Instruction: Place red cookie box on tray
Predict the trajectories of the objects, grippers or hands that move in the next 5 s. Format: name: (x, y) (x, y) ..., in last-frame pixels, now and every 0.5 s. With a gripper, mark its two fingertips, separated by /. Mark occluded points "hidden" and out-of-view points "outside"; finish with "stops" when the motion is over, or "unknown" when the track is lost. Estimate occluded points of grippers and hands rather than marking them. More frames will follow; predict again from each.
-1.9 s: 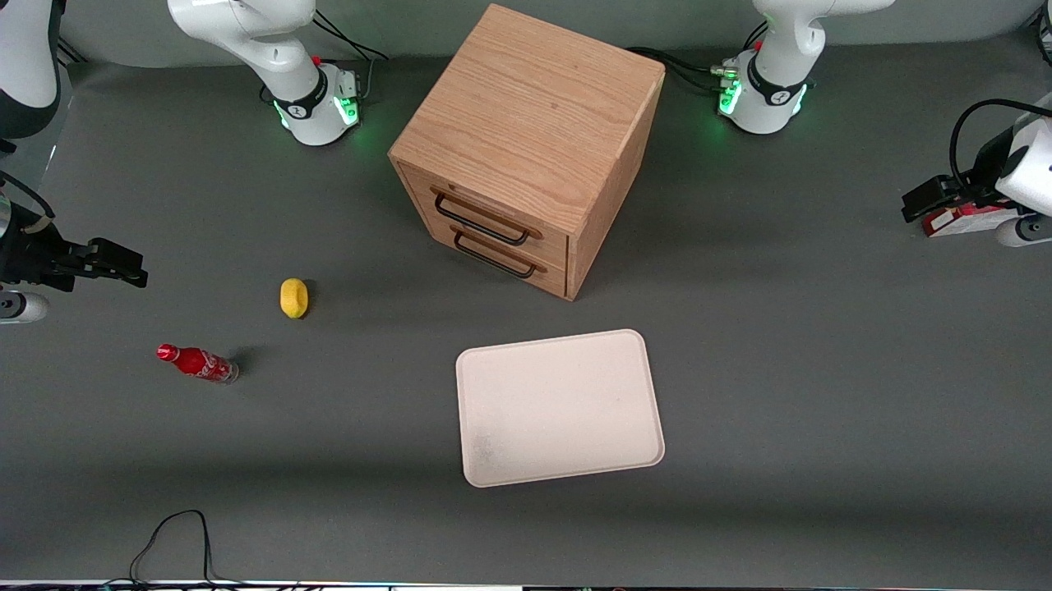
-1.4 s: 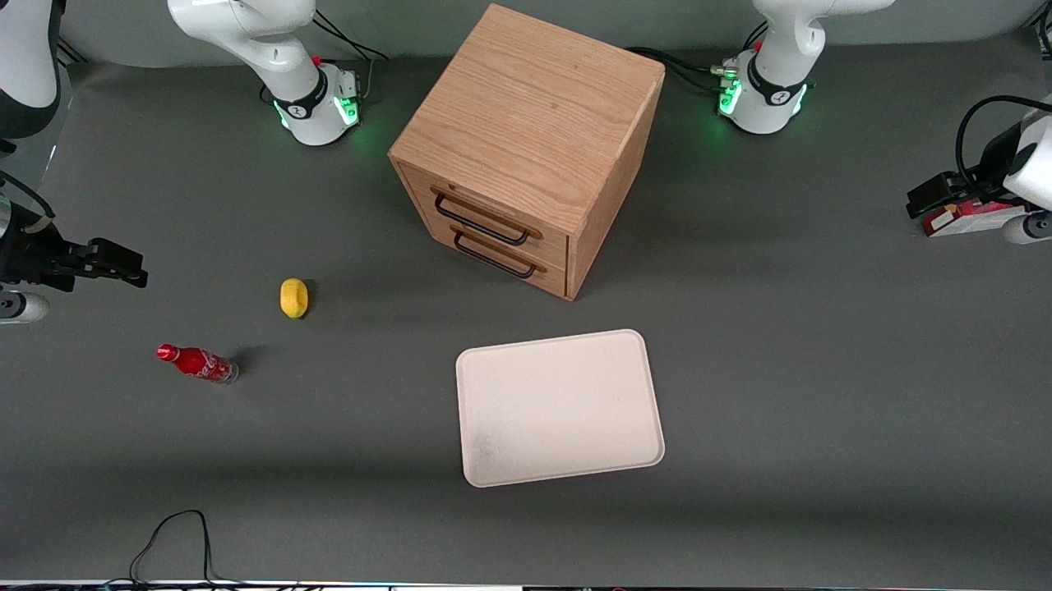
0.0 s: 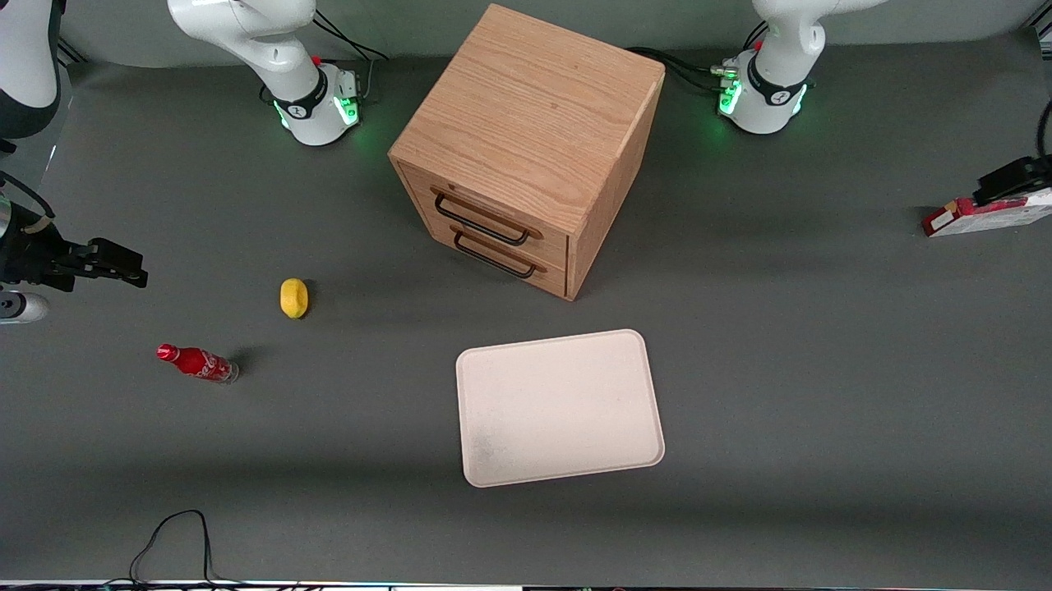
gripper: (979, 201)/(1050, 190) outside outside outside outside outside outside (1047, 172)/outside (1018, 183)/(1036, 221) (998, 187)/(1016, 224) (996, 199)/(1006, 222)

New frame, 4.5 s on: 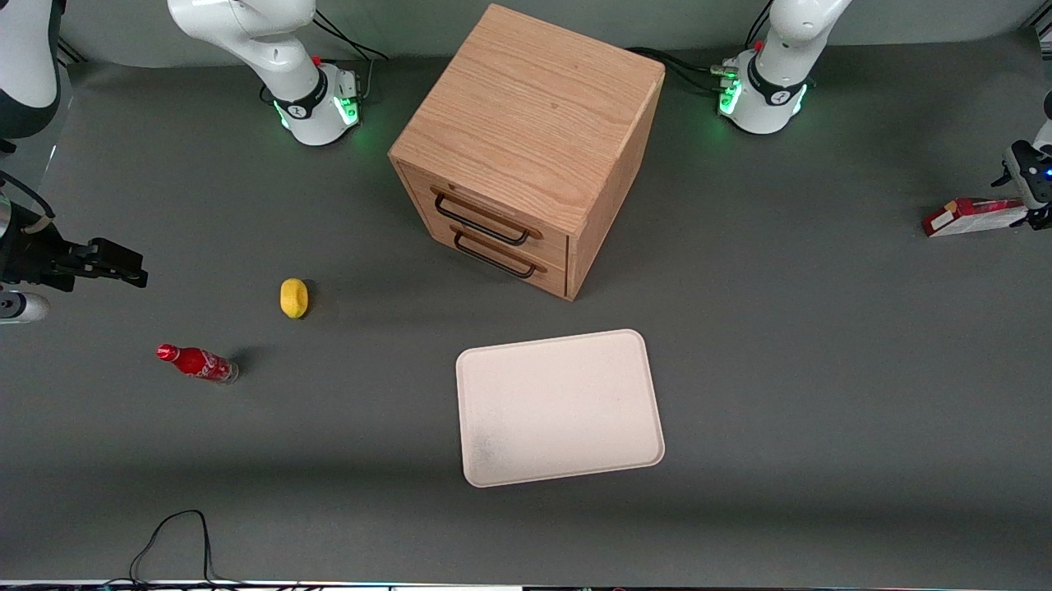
red cookie box: (990, 213) (990, 213) (990, 213) (1014, 216) (1045, 226) (1050, 237) (1050, 248) (986, 266) (810, 304) (682, 355) (659, 388)
gripper: (999, 187)/(1016, 224) (996, 199)/(1007, 222) (997, 211)/(998, 213) (1025, 212)/(1026, 213) outside outside outside (981, 271)/(983, 271) (810, 307)/(812, 307) (682, 357)/(684, 357) (654, 400)/(656, 400)

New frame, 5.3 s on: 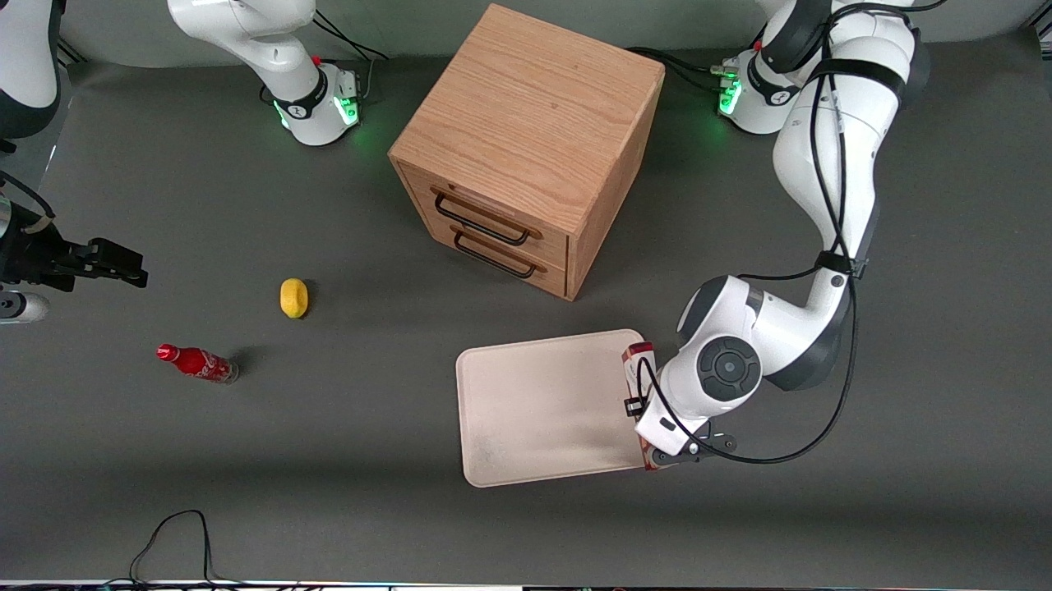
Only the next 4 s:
gripper: (650, 408)/(652, 407) (645, 408)/(647, 407) (632, 411)/(661, 405) (624, 413)/(671, 403) (635, 419)/(682, 408) (747, 408)/(802, 399) (865, 334)/(929, 328) (901, 292)/(969, 281) (910, 282)/(975, 269)

